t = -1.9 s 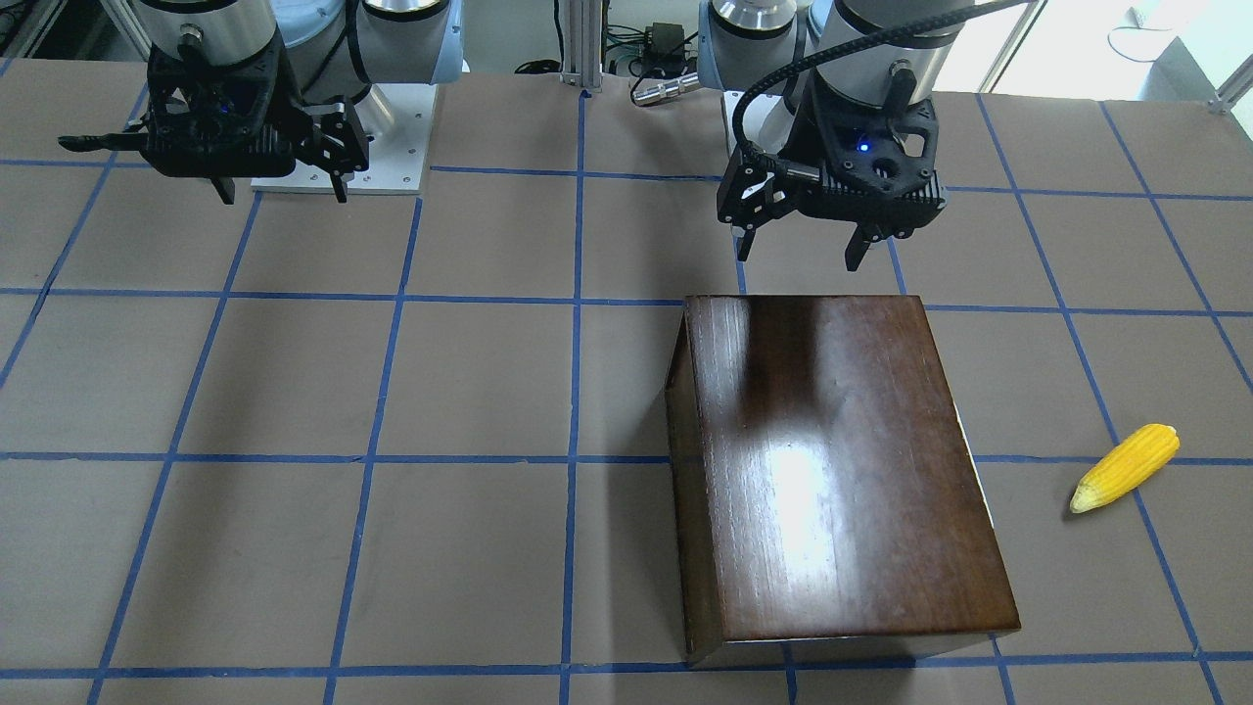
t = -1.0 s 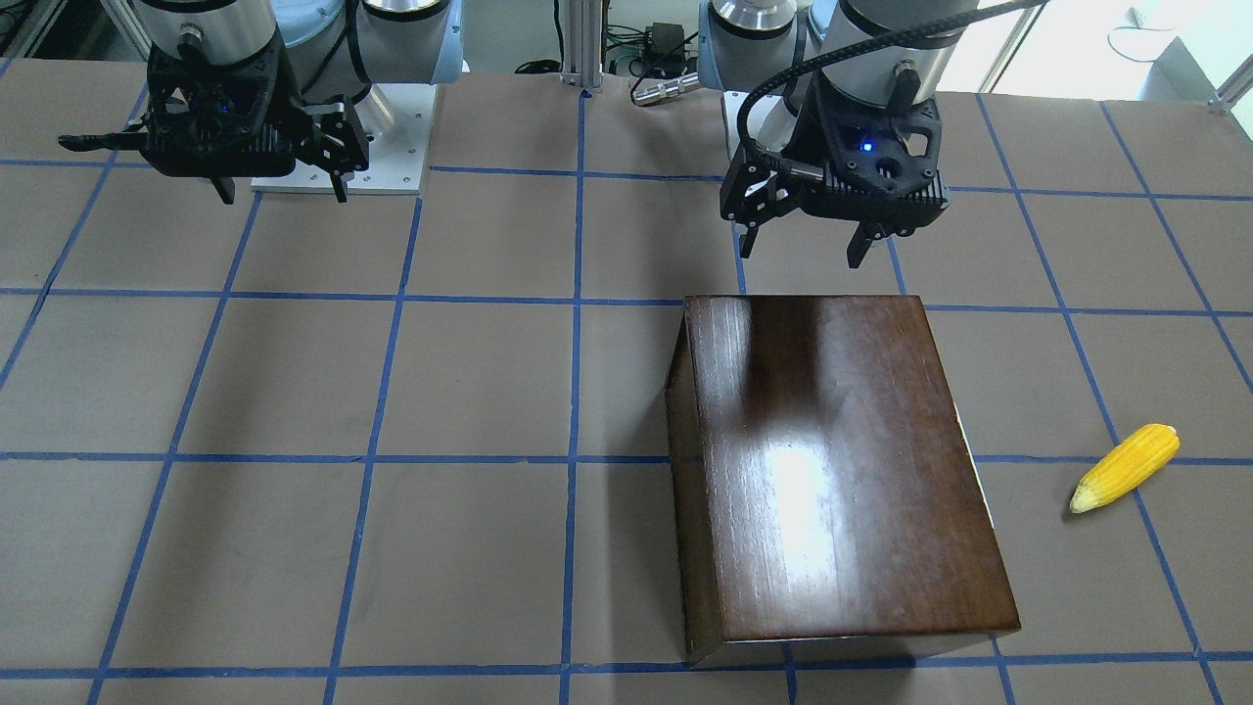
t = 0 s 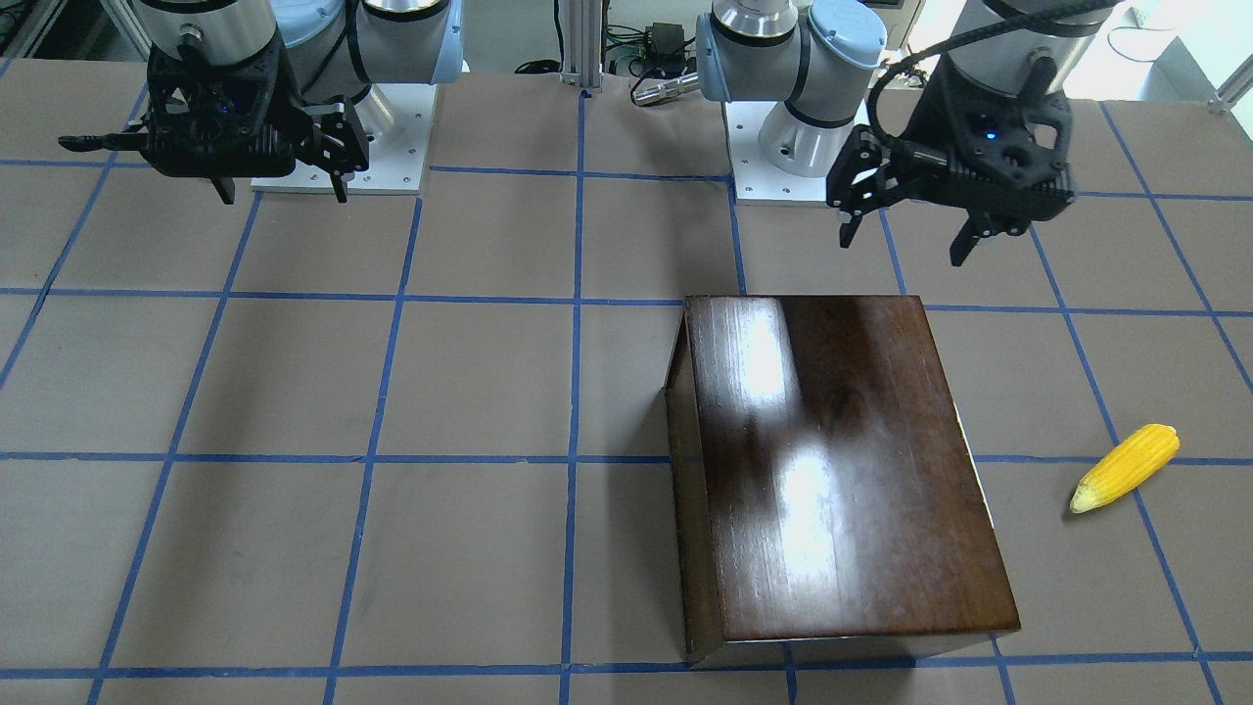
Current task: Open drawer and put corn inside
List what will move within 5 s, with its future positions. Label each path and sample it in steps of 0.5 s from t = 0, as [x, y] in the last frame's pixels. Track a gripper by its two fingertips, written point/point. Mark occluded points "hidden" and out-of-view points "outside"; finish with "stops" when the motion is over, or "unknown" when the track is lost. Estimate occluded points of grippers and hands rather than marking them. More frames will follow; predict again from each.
robot's left gripper: [946, 261]/[845, 245] [1108, 273]/[1012, 267] [1152, 337]/[1069, 335] [1110, 402]/[1035, 401] [1066, 415]/[1002, 413] [1029, 425]/[977, 420] [1005, 437]/[953, 428] [994, 450]/[943, 441] [989, 455]/[938, 446] [990, 456]/[940, 448] [998, 457]/[949, 451]

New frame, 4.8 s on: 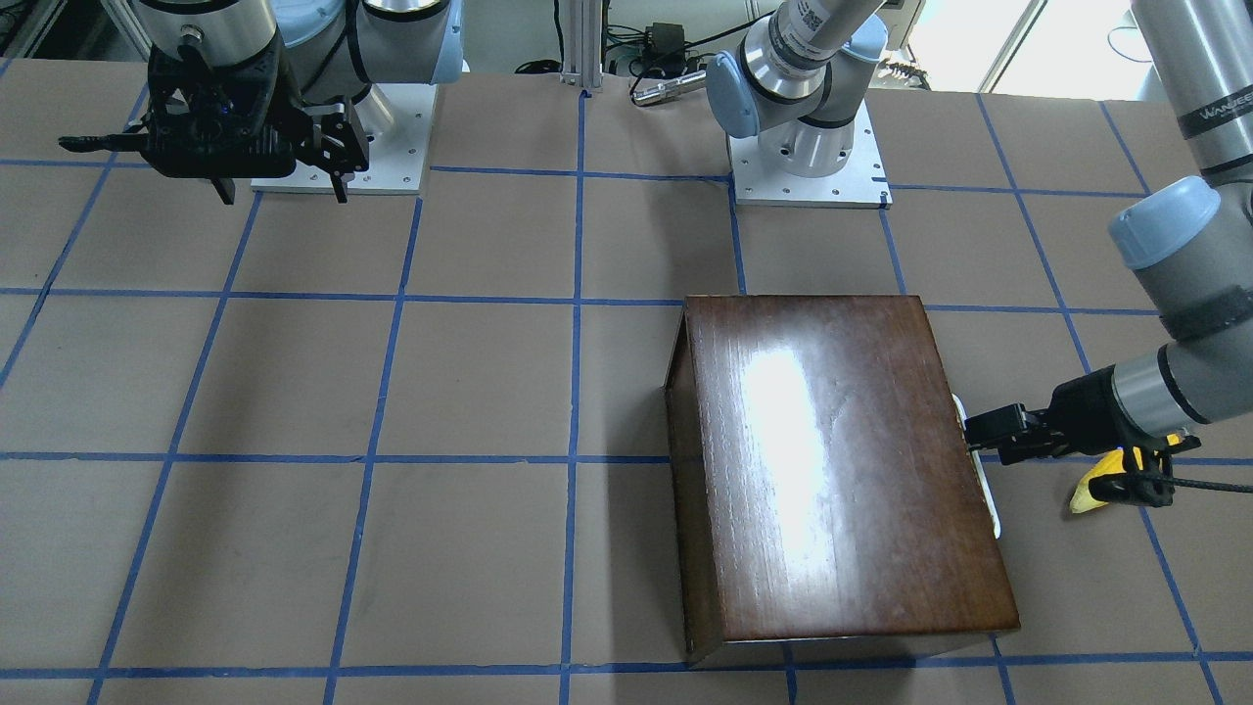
wooden drawer with pale interior: [908, 468] [914, 468] [935, 468] [959, 468] [972, 468] [985, 468] [998, 468] [1007, 468] [1015, 468] stops
robot's left gripper: [995, 457]/[946, 450] [1002, 458]/[953, 451] [1019, 455]/[971, 450] [1043, 452]/[995, 447] [1055, 452]/[1005, 447] [1075, 447]/[1025, 443] [1086, 446]/[1036, 441] [1098, 445]/[1046, 440] [1104, 443]/[1051, 439] [1109, 441]/[1056, 437] [1144, 432]/[1086, 427]

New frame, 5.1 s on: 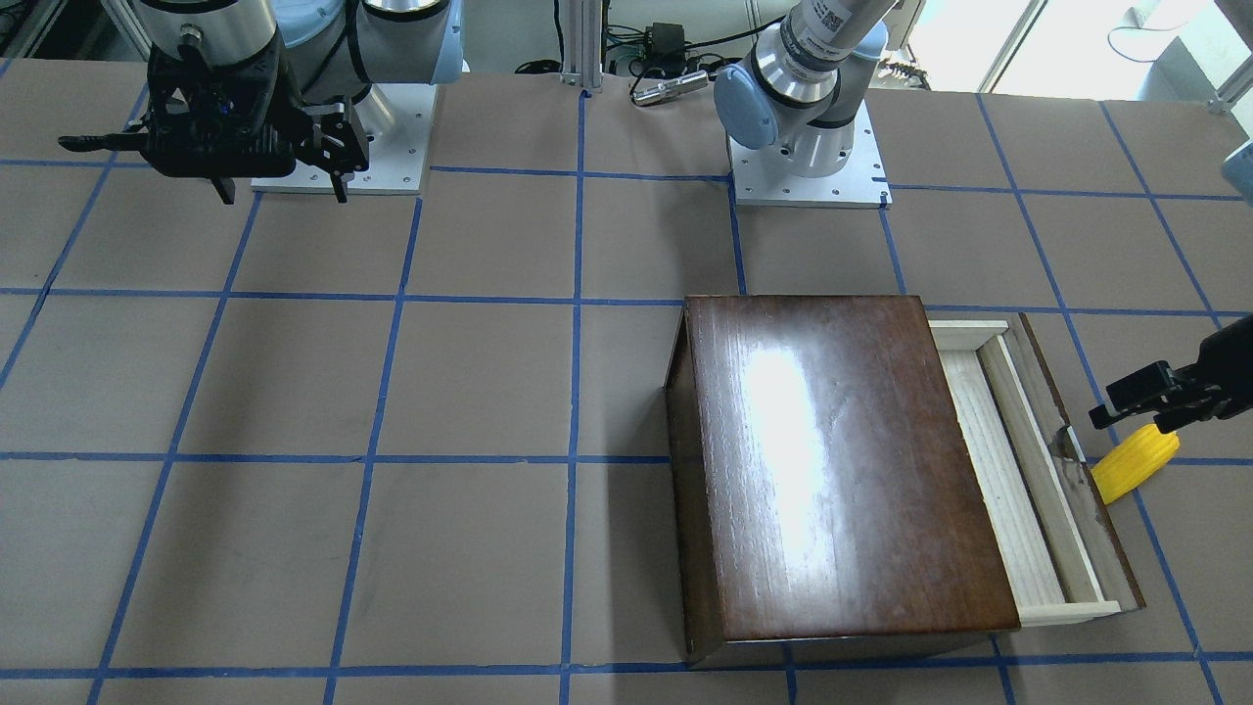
yellow corn cob: [1126, 468] [1126, 468] [1126, 468] [1126, 467] [1126, 466] [1121, 463] [1130, 463] [1142, 464] [1149, 463] [1157, 456] [1164, 422]
robot's left gripper: [1153, 427]/[1093, 423] [1207, 430]/[1134, 424] [1217, 446]/[1146, 440] [1190, 461]/[1123, 455] [1166, 469]/[1102, 462] [1150, 474]/[1088, 467] [1144, 475]/[1087, 468] [1118, 475]/[1106, 473] [1115, 474]/[1111, 474] [1129, 473]/[1126, 472] [1164, 436]/[1160, 436]

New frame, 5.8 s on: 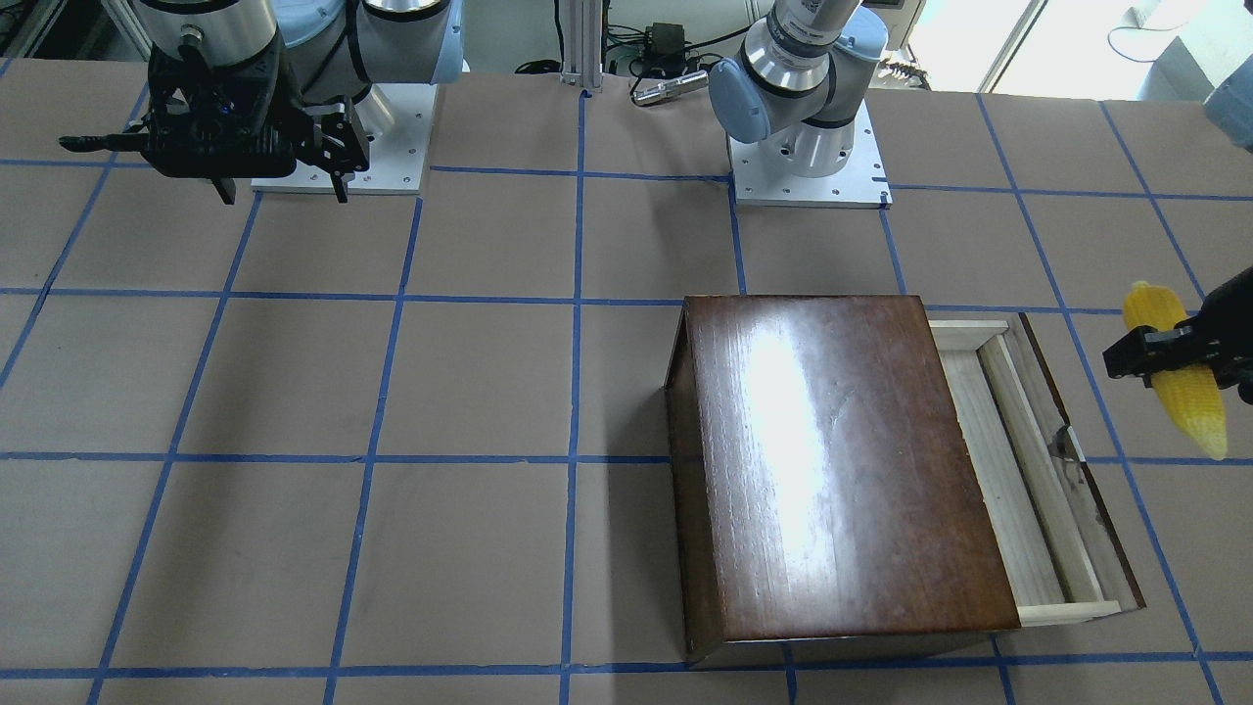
yellow corn cob: [1177, 368] [1116, 382] [1056, 397] [1019, 451] [1012, 468] stops
robot's left gripper: [1134, 389]/[1129, 389] [1039, 408]/[1035, 408] [1019, 415]/[1002, 415] [1051, 411]/[982, 412] [1062, 393]/[982, 393] [1067, 298]/[982, 296] [977, 283]/[885, 280] [872, 277]/[776, 270] [864, 265]/[768, 257] stops

